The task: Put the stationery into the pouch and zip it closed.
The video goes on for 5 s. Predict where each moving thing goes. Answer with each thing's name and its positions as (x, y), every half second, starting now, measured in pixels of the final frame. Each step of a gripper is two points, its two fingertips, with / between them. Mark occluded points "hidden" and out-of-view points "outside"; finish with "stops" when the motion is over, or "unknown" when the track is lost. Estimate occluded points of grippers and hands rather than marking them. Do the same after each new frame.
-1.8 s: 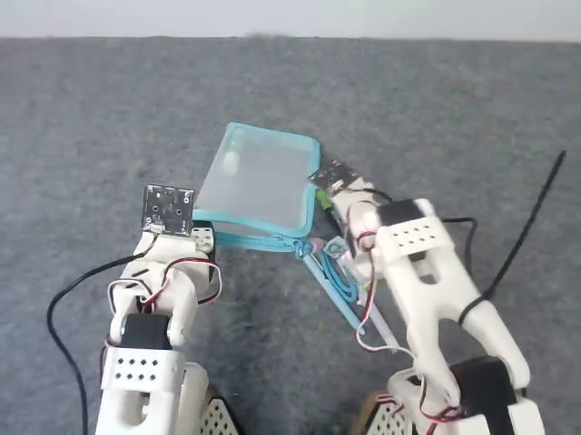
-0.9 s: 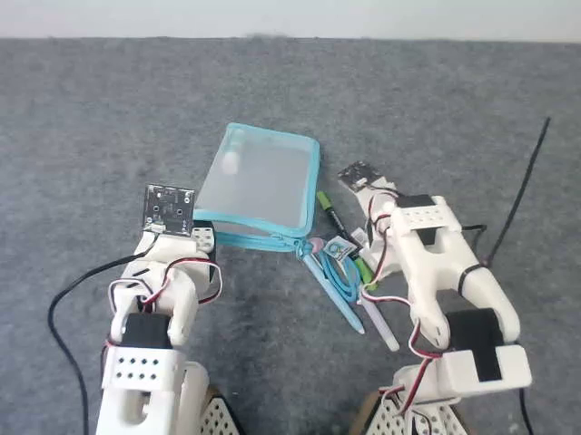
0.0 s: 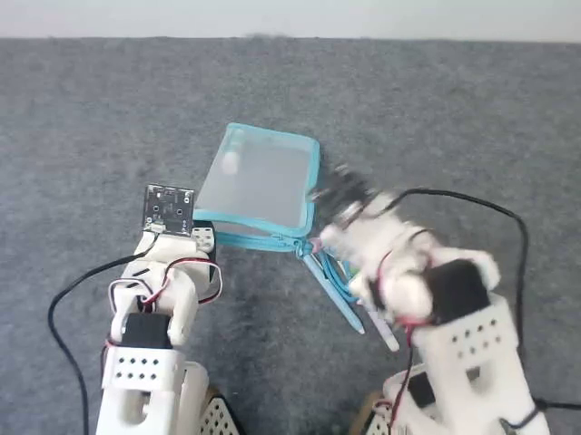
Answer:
translucent zip pouch with blue trim: (259, 188) (259, 188) (257, 186) (252, 179) (248, 174) (247, 176) stops
green and black marker: (347, 240) (347, 240) (347, 240) hidden hidden hidden (349, 239) (363, 233) (376, 227) (357, 233) (301, 250)
cream and lilac pen: (365, 298) hidden (365, 298) (365, 298) (365, 298) (365, 298) (364, 298) (360, 300) (356, 302) stops
left gripper: (192, 219)/(199, 220) (192, 219)/(199, 220) (192, 218)/(198, 219) (200, 216)/(206, 217) (205, 215)/(212, 216) (197, 215)/(204, 216) (191, 215)/(198, 216) stops
right gripper: (329, 245)/(340, 236) (248, 232)/(259, 223) (233, 207)/(244, 198) (254, 193)/(269, 182) (278, 189)/(296, 177) (317, 226)/(335, 214) (351, 253)/(368, 243) (364, 247)/(378, 239) (377, 240)/(388, 235) (362, 246)/(370, 241) (312, 264)/(319, 256)

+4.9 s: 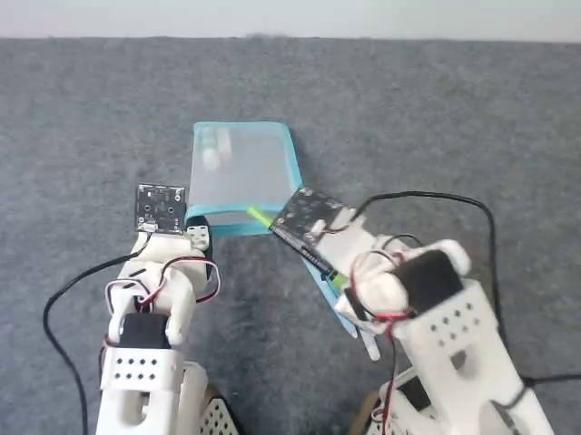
translucent zip pouch with blue trim: (245, 179) (245, 179) (241, 174) (237, 173) (234, 176) (234, 176) (232, 179) stops
green and black marker: (303, 251) (292, 247) (267, 205) (248, 186) (233, 187) (230, 185) (227, 189) stops
cream and lilac pen: (354, 303) (354, 303) (354, 303) (354, 303) (354, 303) (354, 303) (354, 303) (363, 299) (390, 276) (414, 247) (416, 248)
small white eraser: (224, 144) (224, 144) (219, 143) (215, 143) (213, 144) (211, 144) (217, 145) stops
left gripper: (190, 215)/(197, 216) (190, 215)/(197, 216) (199, 214)/(206, 215) (195, 213)/(202, 213) (181, 210)/(187, 210) (178, 208)/(185, 208) (172, 207)/(179, 208) stops
right gripper: (315, 266)/(322, 258) (299, 256)/(306, 249) (274, 215)/(283, 206) (286, 209)/(299, 199) (326, 233)/(344, 222) (341, 264)/(360, 254) (337, 284)/(354, 275) (350, 284)/(359, 278) (380, 263)/(389, 258) (405, 237)/(416, 234) (404, 242)/(421, 238)

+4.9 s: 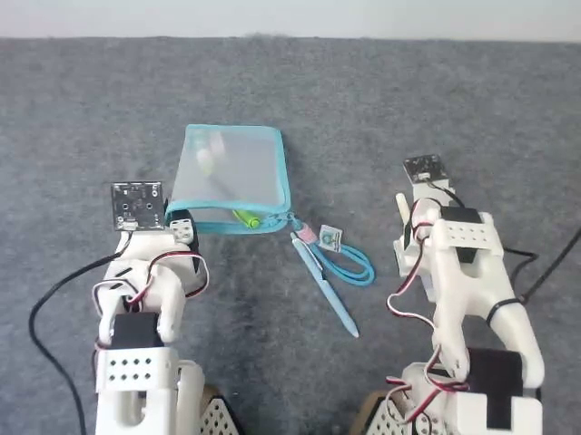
translucent zip pouch with blue trim: (231, 180) (231, 180) (231, 180) (231, 180) (231, 180) (234, 179) (238, 177) (241, 173) (243, 171) (240, 171) (237, 174)
green and black marker: (226, 190) (226, 190) (226, 190) (226, 190) (226, 190) (229, 189) hidden hidden hidden hidden (233, 154)
cream and lilac pen: (416, 248) (416, 248) (416, 237) (330, 238) (304, 235) (300, 248) hidden hidden hidden hidden (232, 168)
small white eraser: (217, 145) (217, 145) (217, 145) (217, 145) (217, 145) (218, 145) hidden hidden hidden hidden (234, 137)
left gripper: (169, 207)/(177, 208) (169, 207)/(177, 208) (169, 207)/(177, 208) (169, 207)/(177, 208) (169, 207)/(177, 208) (174, 207)/(182, 208) (184, 208)/(192, 209) (197, 210)/(204, 211) (205, 211)/(212, 212) (203, 209)/(210, 210) (190, 208)/(197, 209)
right gripper: (403, 241)/(421, 237) (409, 246)/(420, 242) (410, 236)/(420, 233) (324, 239)/(332, 231) (300, 236)/(307, 228) (296, 249)/(303, 241) (278, 242)/(285, 233) (249, 213)/(256, 205) (230, 198)/(241, 185) (238, 210)/(259, 193) (294, 263)/(314, 247)

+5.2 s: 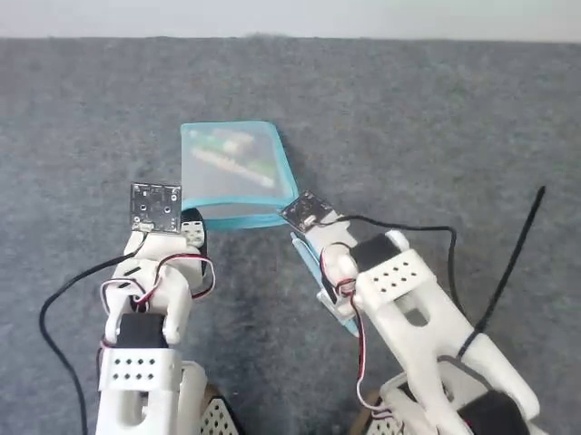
green and black marker: (233, 154) (233, 154) (233, 154) (233, 154) (233, 154) (233, 154) (233, 154) (233, 154) (233, 154) (230, 154) (217, 152)
cream and lilac pen: (232, 168) (232, 168) (232, 168) (232, 168) (232, 168) (232, 168) (232, 168) (232, 168) (232, 168) (229, 166) (217, 162)
light blue pen: (324, 285) (325, 285) (346, 270) (384, 239) (352, 256) (328, 244) (294, 244) (307, 251) (296, 254) (261, 203) (248, 189)
right gripper: (317, 284)/(336, 269) (324, 294)/(336, 285) (346, 277)/(354, 272) (384, 247)/(392, 241) (350, 260)/(358, 253) (327, 248)/(334, 240) (295, 249)/(302, 241) (308, 257)/(315, 248) (297, 259)/(303, 251) (267, 212)/(275, 203) (259, 195)/(274, 182)

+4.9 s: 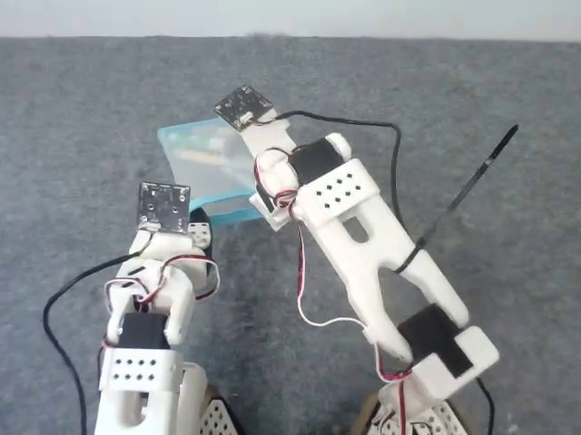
translucent zip pouch with blue trim: (225, 171) (229, 173) (215, 179) (209, 183) (247, 186) (247, 186) (247, 185) (250, 185) (270, 193) (290, 201) (290, 199)
green and black marker: (216, 151) (219, 152) (215, 160) hidden (256, 164) (256, 164) (256, 164) (259, 165) (286, 173) (312, 181) (309, 178)
cream and lilac pen: (217, 161) (220, 164) (213, 169) hidden (251, 177) (251, 177) (251, 176) (254, 177) (278, 185) (302, 194) (299, 192)
light blue pen: (247, 188) (253, 193) (229, 191) (216, 189) (251, 192) (251, 192) (251, 191) (254, 189) (276, 194) (298, 199) (295, 197)
small white eraser: (223, 134) (226, 136) (225, 143) hidden (272, 150) (272, 150) (272, 149) (276, 150) (306, 161) (336, 172) (332, 167)
left gripper: (192, 208)/(199, 208) (187, 207)/(194, 208) (157, 198)/(164, 198) (139, 195)/(147, 194) (181, 204)/(188, 207) (182, 201)/(189, 205) (182, 199)/(189, 204) (184, 201)/(192, 205) (198, 207)/(205, 210) (212, 214)/(219, 216) (213, 212)/(220, 215)
right gripper: (251, 196)/(263, 184) (294, 193)/(316, 176) (301, 214)/(325, 196) (304, 233)/(325, 220) (301, 239)/(321, 225) (284, 254)/(304, 238) (276, 256)/(294, 243) (284, 238)/(296, 235) (272, 260)/(281, 254) (259, 281)/(266, 274) (276, 285)/(291, 260)

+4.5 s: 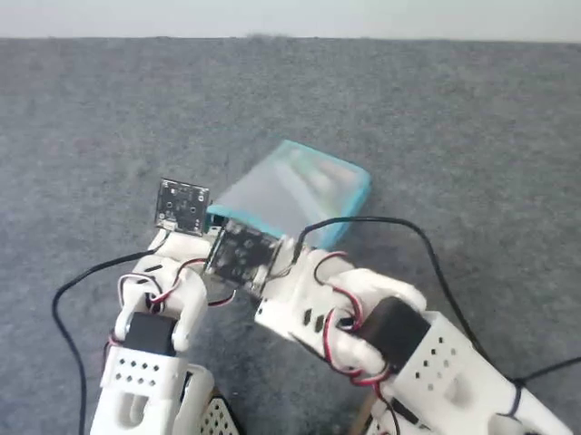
translucent zip pouch with blue trim: (290, 201) (290, 199) (289, 197) (281, 193) (281, 193) (280, 192) (275, 181) (275, 156) (277, 154) (268, 176) (277, 182)
green and black marker: (312, 181) (309, 178) (305, 174) (298, 172) (298, 172) (297, 172) (294, 169) hidden hidden hidden hidden
cream and lilac pen: (302, 194) (299, 192) (296, 189) (288, 187) (288, 187) (287, 186) (284, 184) hidden hidden hidden hidden
light blue pen: (298, 199) (295, 197) (292, 194) (284, 191) (284, 191) (283, 191) (281, 188) hidden hidden hidden hidden
small white eraser: (336, 172) (332, 167) (328, 162) (318, 158) (318, 158) (317, 158) (315, 160) hidden hidden hidden hidden
left gripper: (212, 214)/(219, 216) (213, 212)/(220, 215) (215, 210)/(222, 213) (209, 206)/(216, 209) (209, 206)/(216, 209) (207, 204)/(215, 208) (196, 197)/(210, 200) (185, 190)/(219, 194) (231, 211)/(276, 229) (261, 224)/(280, 232) (240, 218)/(249, 222)
right gripper: (259, 281)/(266, 274) (276, 285)/(291, 260) (294, 289)/(317, 247) (305, 271)/(341, 223) (291, 254)/(325, 210) (291, 240)/(310, 218) (293, 218)/(301, 210) (297, 183)/(305, 176) (297, 178)/(305, 171) (284, 204)/(292, 196) (291, 219)/(300, 212)

